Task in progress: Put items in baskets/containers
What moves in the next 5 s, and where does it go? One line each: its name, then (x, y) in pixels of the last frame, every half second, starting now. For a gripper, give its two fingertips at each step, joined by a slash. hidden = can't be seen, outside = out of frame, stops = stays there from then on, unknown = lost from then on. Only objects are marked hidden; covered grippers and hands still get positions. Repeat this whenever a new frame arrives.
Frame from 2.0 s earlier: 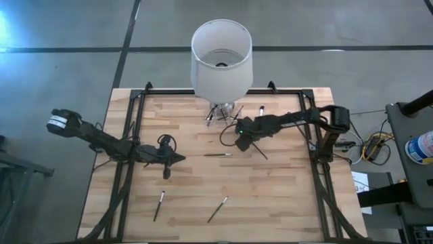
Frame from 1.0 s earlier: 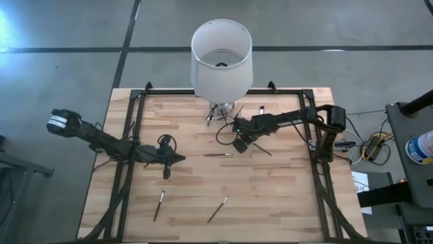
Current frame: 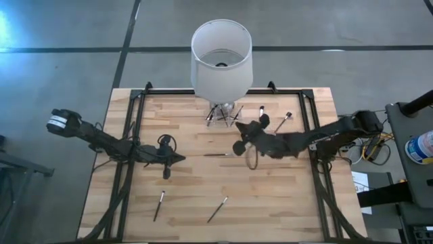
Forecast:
slim black makeup brush: (237, 126) (235, 118) (233, 109) (228, 110) (227, 111) stops
robot's left gripper: (186, 158)/(186, 158) (186, 158)/(186, 158) (186, 158)/(186, 158) (186, 158)/(186, 158) (186, 158)/(186, 158) (186, 158)/(186, 158) (186, 156)/(186, 156) (189, 155)/(189, 155) (196, 158)/(196, 158) (198, 159)/(198, 159) (200, 160)/(200, 160)
robot's right gripper: (237, 122)/(237, 122) (240, 107)/(240, 107) (233, 101)/(233, 101) (230, 103)/(230, 103) (231, 104)/(231, 104) (230, 106)/(232, 104) (234, 109)/(235, 108) (238, 145)/(238, 145) (233, 158)/(234, 154) (233, 155)/(234, 151) (231, 156)/(232, 154)

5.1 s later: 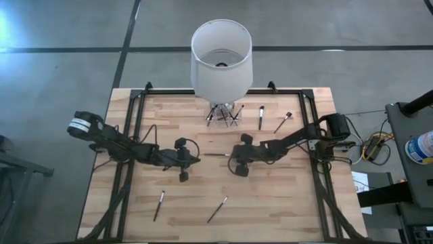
fine-tipped black makeup brush: (218, 155) (214, 155) (209, 159) (207, 161) (207, 157) (202, 136) (201, 118) (207, 112) (211, 113) stops
robot's left gripper: (201, 160)/(201, 160) (203, 160)/(203, 162) (207, 156)/(207, 161) (213, 159)/(214, 163) (213, 160)/(213, 161) (210, 144)/(210, 144) (203, 111)/(203, 111) (208, 103)/(208, 104) (208, 102)/(209, 103) (206, 104)/(208, 106) (192, 125)/(192, 125)
robot's right gripper: (231, 156)/(231, 155) (227, 156)/(227, 156) (218, 159)/(218, 159) (217, 161)/(217, 161) (216, 161)/(216, 161) (237, 159)/(237, 156) (244, 157)/(244, 156) (243, 157)/(243, 157) (243, 157)/(243, 157) (243, 157)/(243, 157) (251, 141)/(251, 141)

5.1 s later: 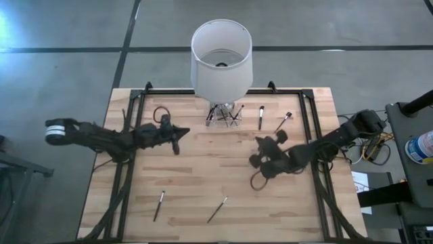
thick black makeup brush: (261, 118) (261, 118) (261, 118) (261, 118) (261, 118) (260, 118) (261, 119) (267, 129) (251, 138) (228, 123) (224, 113)
robot's left gripper: (190, 128)/(190, 128) (187, 135)/(187, 135) stops
robot's right gripper: (256, 137)/(256, 137) (268, 126)/(269, 126) (261, 114)/(266, 114) (255, 111)/(262, 111) (255, 112)/(262, 112) (257, 113)/(260, 113) (257, 114)/(259, 114) (262, 121)/(264, 120) (249, 135)/(251, 134) (223, 119)/(225, 119) (224, 104)/(225, 104)

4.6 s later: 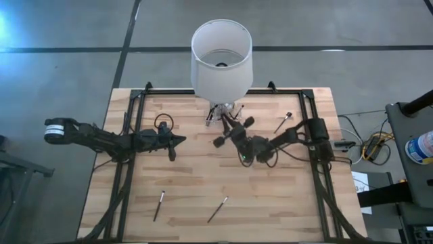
thick black makeup brush: (223, 121) (225, 111) stops
robot's left gripper: (186, 138)/(186, 138) (186, 138)/(186, 138) (186, 138)/(186, 138) (186, 138)/(186, 138) (184, 159)/(184, 159) (168, 187)/(168, 189) (162, 192)/(165, 195) (160, 191)/(163, 194) (163, 195)/(166, 199) stops
robot's right gripper: (222, 115)/(223, 115) (225, 103)/(226, 103) (223, 105)/(225, 104) (221, 109)/(223, 108) (231, 140)/(231, 140) (236, 155)/(236, 155) (237, 160)/(237, 160) stops

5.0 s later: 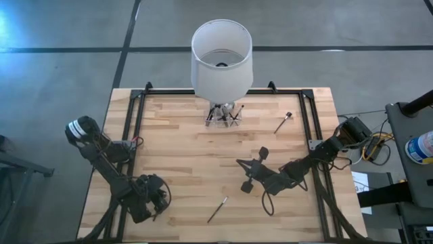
black and silver makeup brush: (159, 206) (158, 205) (158, 201) (171, 187) (185, 175) (193, 171) (196, 171) (197, 171) (206, 160) (227, 122) (232, 112)
robot's left gripper: (164, 193)/(166, 196) (162, 194)/(163, 195) (164, 193)/(164, 193) (176, 186)/(176, 186) (188, 172)/(188, 172) (196, 169)/(196, 169) (197, 169)/(197, 169) (197, 169)/(197, 169) (196, 159)/(196, 162) (188, 155)/(188, 155) (187, 155)/(187, 156)
robot's right gripper: (237, 161)/(237, 160) (237, 160)/(237, 160) (237, 161)/(237, 161) (238, 161)/(238, 161) (232, 160)/(232, 160) (212, 166)/(213, 163) (199, 173)/(200, 165) (194, 171)/(195, 167) (201, 164)/(202, 163) (228, 114)/(229, 114) (235, 104)/(236, 104)

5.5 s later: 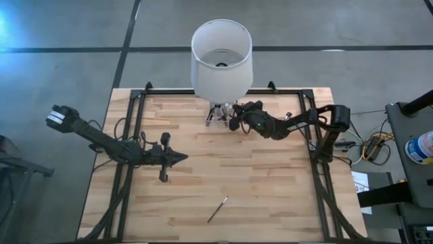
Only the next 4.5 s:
robot's right gripper: (233, 106)/(234, 106) (231, 107)/(234, 105) (234, 106)/(238, 104) (255, 120)/(255, 120) (288, 122)/(288, 123) (288, 116)/(293, 118) (288, 113)/(293, 115) (284, 113)/(289, 115) (277, 112)/(279, 112) (275, 109)/(275, 109)

